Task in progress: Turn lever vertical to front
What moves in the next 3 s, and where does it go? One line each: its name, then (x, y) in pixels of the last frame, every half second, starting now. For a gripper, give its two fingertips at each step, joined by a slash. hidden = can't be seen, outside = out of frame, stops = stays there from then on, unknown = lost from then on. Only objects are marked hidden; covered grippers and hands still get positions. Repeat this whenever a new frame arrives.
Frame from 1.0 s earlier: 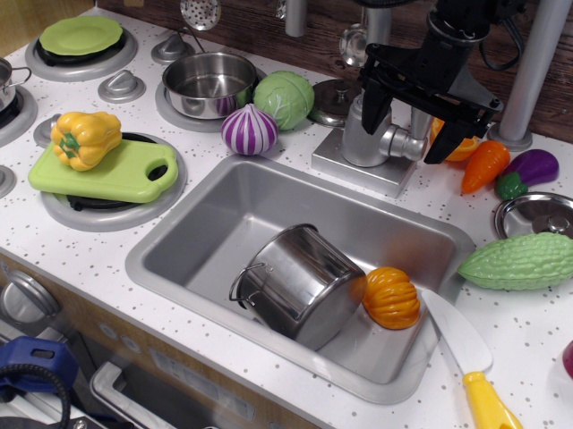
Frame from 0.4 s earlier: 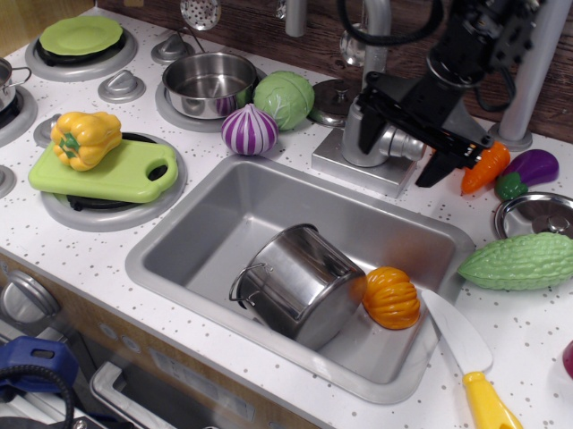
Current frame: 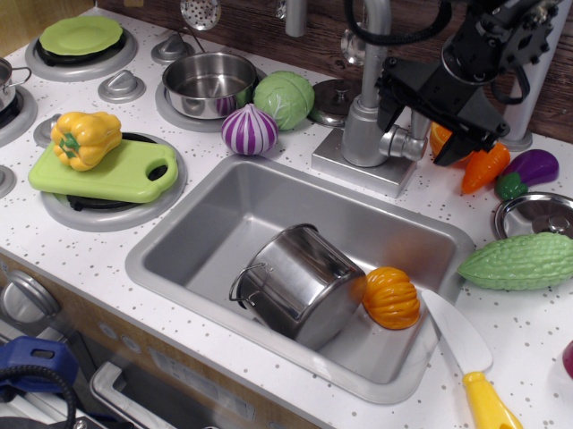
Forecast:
silver faucet lever: (421, 121) (421, 121) (421, 121) (417, 130) (413, 139) (408, 153) (404, 172)
black robot gripper: (383, 130)/(441, 163) (396, 102)/(452, 131) (410, 91)/(449, 113) (405, 111)/(437, 126) (399, 131)/(425, 139) (394, 156)/(420, 163) (404, 189)/(424, 193)

